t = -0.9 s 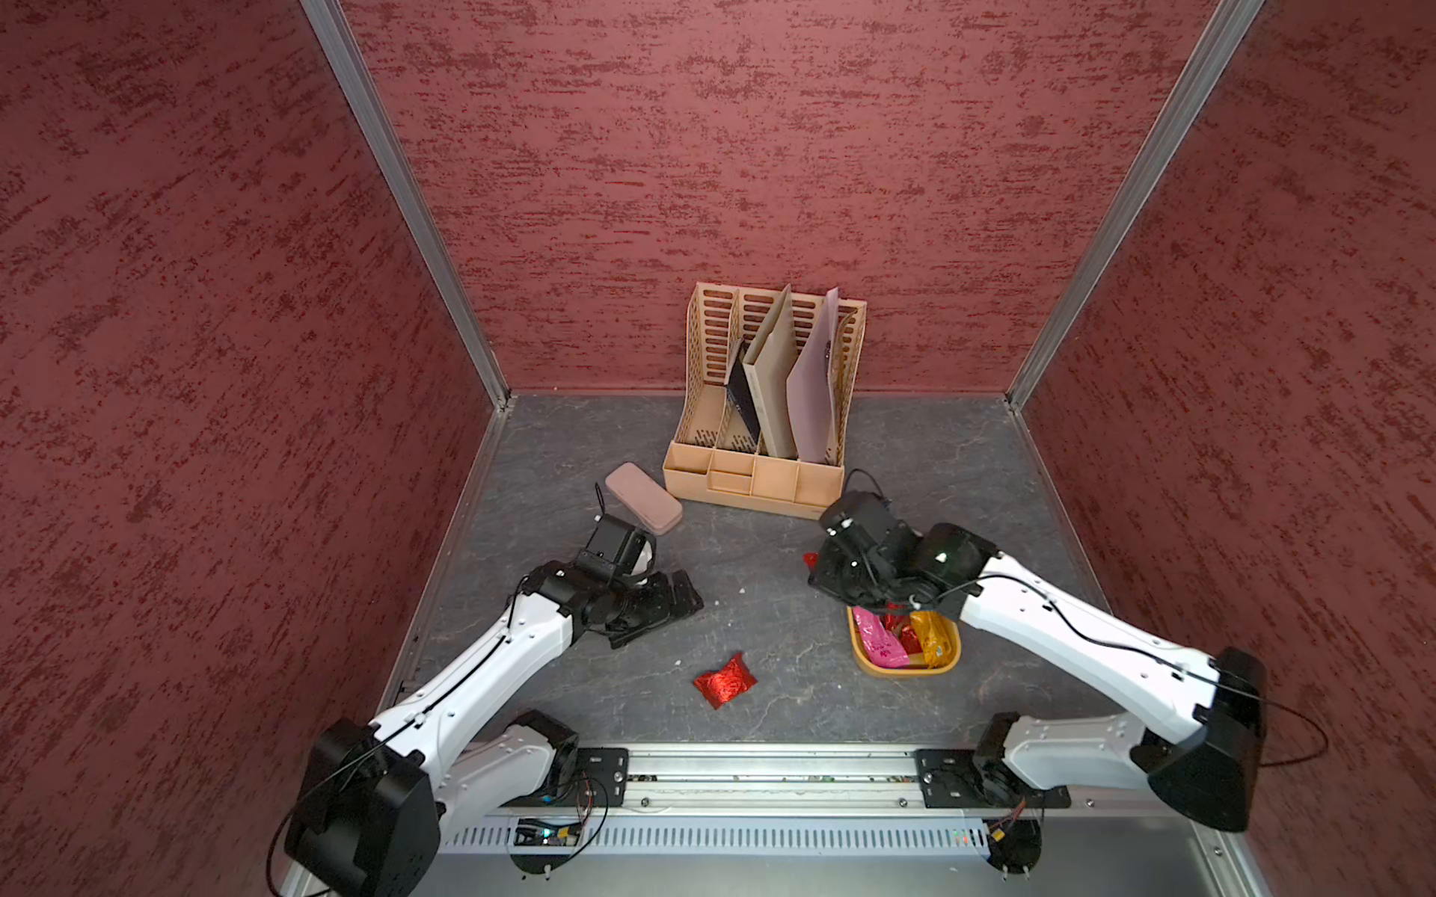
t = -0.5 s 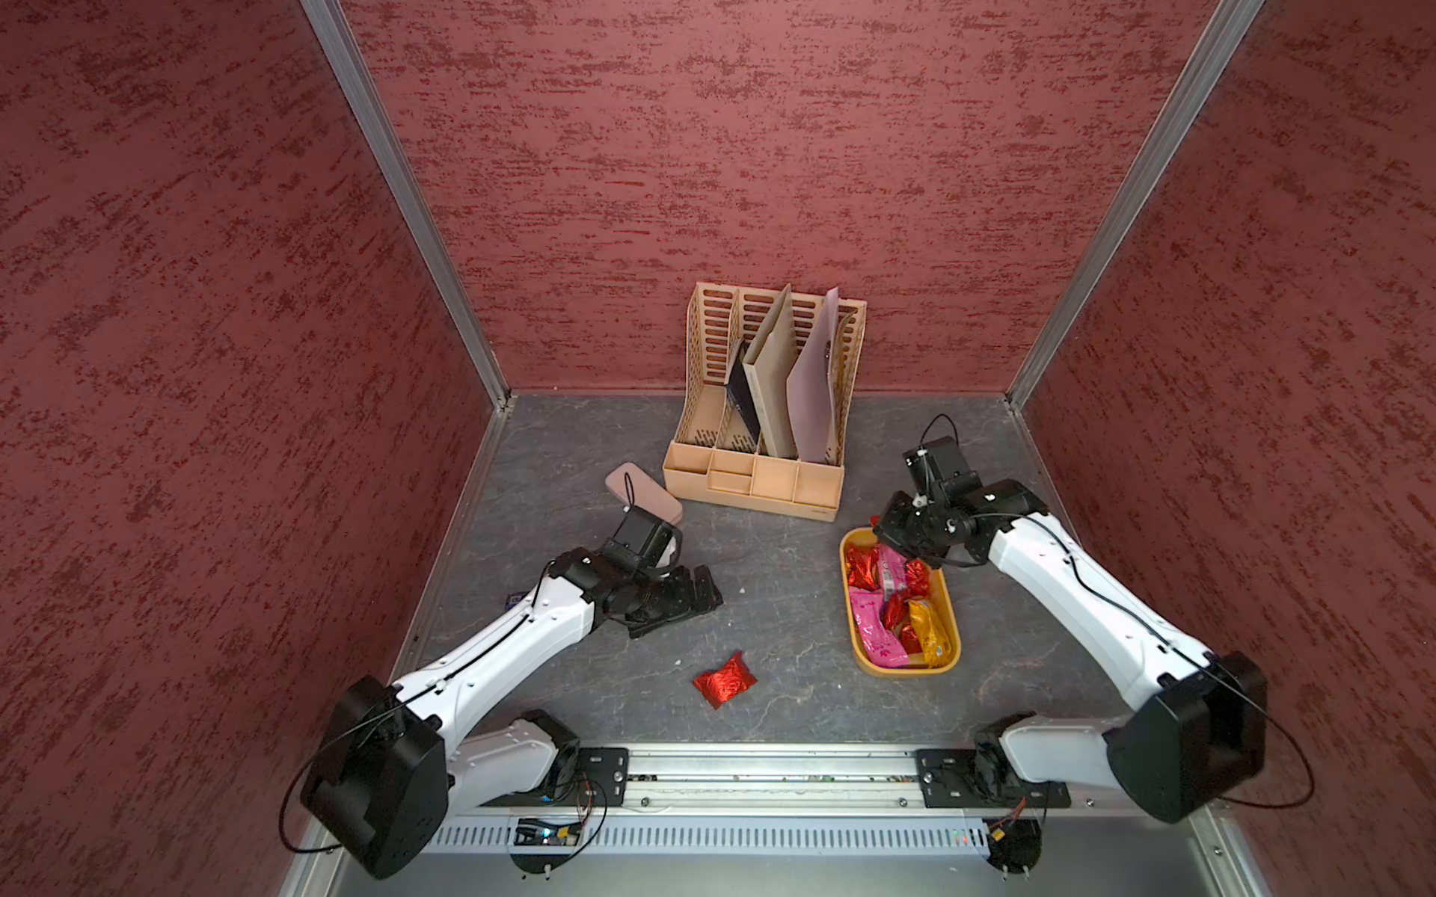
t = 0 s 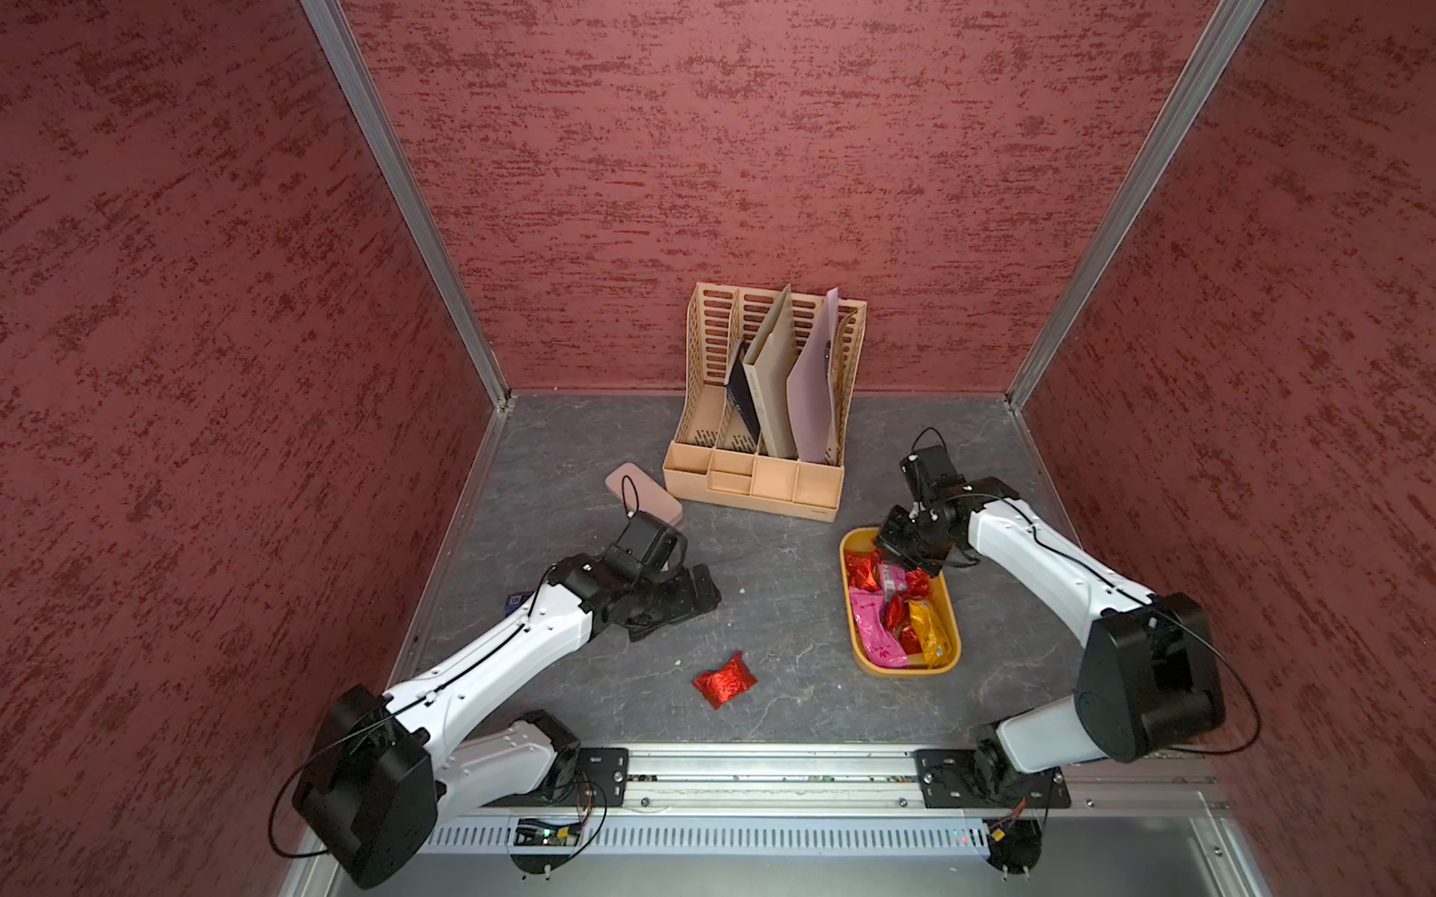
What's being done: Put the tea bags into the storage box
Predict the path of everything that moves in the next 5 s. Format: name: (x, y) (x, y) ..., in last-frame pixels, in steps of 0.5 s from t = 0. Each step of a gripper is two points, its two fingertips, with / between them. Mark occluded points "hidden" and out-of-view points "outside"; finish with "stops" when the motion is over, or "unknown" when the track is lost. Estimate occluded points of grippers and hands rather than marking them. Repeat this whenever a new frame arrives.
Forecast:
red foil tea bag: (722, 682) (722, 682) (718, 682) (709, 680) (713, 674) (758, 634) (854, 593) (895, 574) stops
robot's left gripper: (667, 619)/(719, 598) (666, 626)/(716, 602) (659, 635)/(708, 611) (643, 643)/(690, 614) (639, 649)/(684, 618) (639, 653)/(685, 619) (661, 642)/(709, 615) (649, 612)/(698, 588) (627, 599)/(677, 575) (579, 528)/(631, 514) (563, 483)/(616, 478)
robot's right gripper: (883, 556)/(885, 557) (855, 570)/(889, 588) (731, 669)/(769, 675) (697, 682)/(736, 691) (714, 679)/(728, 680) (755, 641)/(755, 641) (892, 567)/(893, 568) (892, 574)/(894, 575) (899, 532)/(939, 561) (934, 520)/(980, 533) (919, 503)/(972, 509)

